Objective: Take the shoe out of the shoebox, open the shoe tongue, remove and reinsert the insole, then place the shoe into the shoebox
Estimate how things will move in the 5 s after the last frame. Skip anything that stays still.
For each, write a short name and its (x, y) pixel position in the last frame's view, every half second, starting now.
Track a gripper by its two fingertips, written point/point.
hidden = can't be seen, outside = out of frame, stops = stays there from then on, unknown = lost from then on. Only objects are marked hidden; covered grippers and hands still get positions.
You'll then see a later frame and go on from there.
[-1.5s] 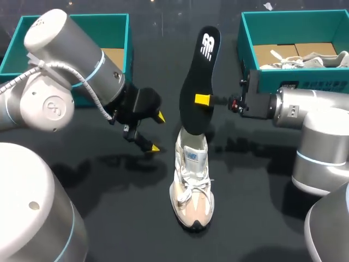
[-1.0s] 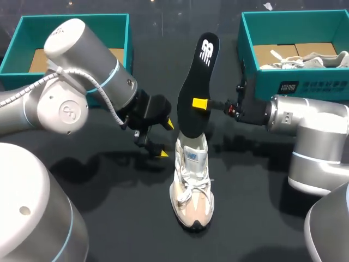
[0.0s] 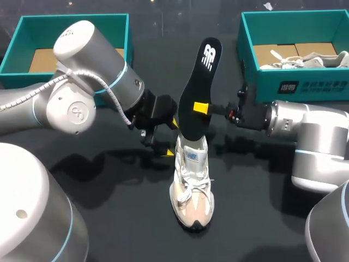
black insole: (199, 92) (198, 92) (198, 93) (197, 93) (195, 93) (195, 98) (194, 103) (194, 111) (194, 117) (193, 120) (193, 124)
robot's right gripper: (194, 106)/(194, 106) (193, 106)/(193, 105) (193, 108)/(193, 108) (192, 109)/(192, 109) (190, 109)/(191, 109) (190, 114)/(190, 113) (190, 119)/(191, 118) (190, 127)/(190, 126) (189, 137)/(190, 136) (189, 144)/(189, 144) (188, 143)/(188, 143)

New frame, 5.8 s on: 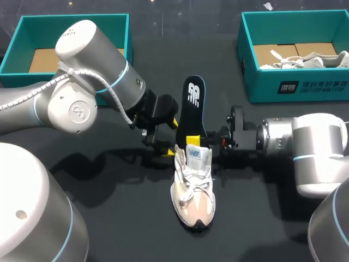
black insole: (193, 125) (193, 125) (193, 128) (193, 141) (193, 145) (193, 149) (193, 154) (194, 159) (194, 163) (194, 166) (194, 169)
robot's right gripper: (186, 141)/(186, 138) (184, 128)/(184, 125) (185, 124)/(185, 124) (185, 141)/(185, 141) (181, 142)/(182, 140) (181, 130)/(182, 127) (184, 134)/(184, 133) (181, 145)/(181, 144) (182, 133)/(183, 130) (188, 133)/(188, 132) (185, 143)/(185, 143)

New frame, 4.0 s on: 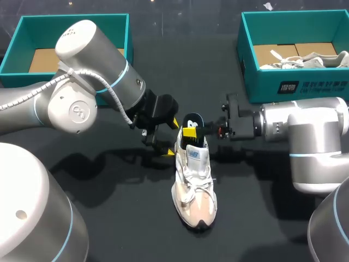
black insole: (194, 163) (194, 166) (194, 169) (195, 172) (195, 175) stops
robot's left gripper: (175, 130)/(171, 154) (175, 130)/(171, 154) (175, 130)/(171, 154) (175, 130)/(171, 154) (175, 130)/(171, 154) (179, 126)/(174, 151) (179, 118)/(174, 143) (166, 108)/(158, 133) (146, 98)/(133, 122) (121, 85)/(107, 109) (98, 73)/(84, 98)
robot's right gripper: (182, 133)/(183, 130) (188, 133)/(188, 132) (185, 143)/(185, 143) (186, 131)/(187, 130) (184, 141)/(184, 140) (182, 140)/(183, 138) (185, 138)/(188, 135) (195, 136)/(198, 134) (208, 132)/(212, 132) (221, 128)/(227, 128) (236, 117)/(243, 118)

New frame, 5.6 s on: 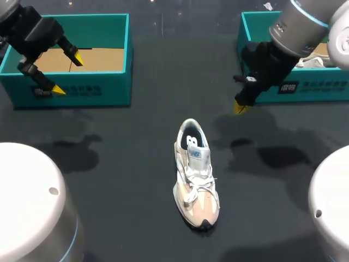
robot's right gripper: (234, 113)/(235, 113) (233, 111)/(233, 111) (217, 122)/(217, 122) (207, 120)/(207, 120) (200, 124)/(200, 124) (198, 127)/(198, 127) (201, 130)/(201, 130) (194, 136)/(194, 136) (198, 140)/(198, 140) (194, 148)/(194, 148) (197, 144)/(197, 144)

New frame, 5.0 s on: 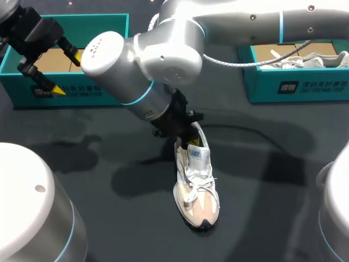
robot's right gripper: (197, 144)/(197, 144) (197, 151)/(197, 151) (200, 143)/(200, 143) (204, 151)/(204, 151) (202, 145)/(202, 145) (203, 146)/(203, 146) (202, 154)/(202, 154) (198, 147)/(198, 147) (191, 144)/(191, 144) (193, 149)/(196, 148) (189, 154)/(198, 152)

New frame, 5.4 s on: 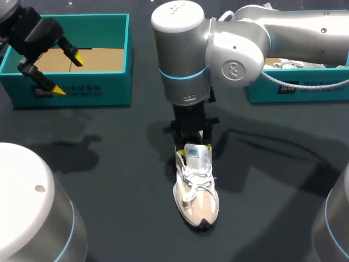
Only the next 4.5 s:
robot's right gripper: (185, 155)/(202, 151) (180, 155)/(206, 150) (178, 156)/(208, 150) (180, 154)/(209, 148) (182, 157)/(208, 153) (188, 165)/(205, 163) (193, 163)/(200, 162) (193, 155)/(201, 153) (195, 152)/(202, 150) (194, 151)/(201, 149)

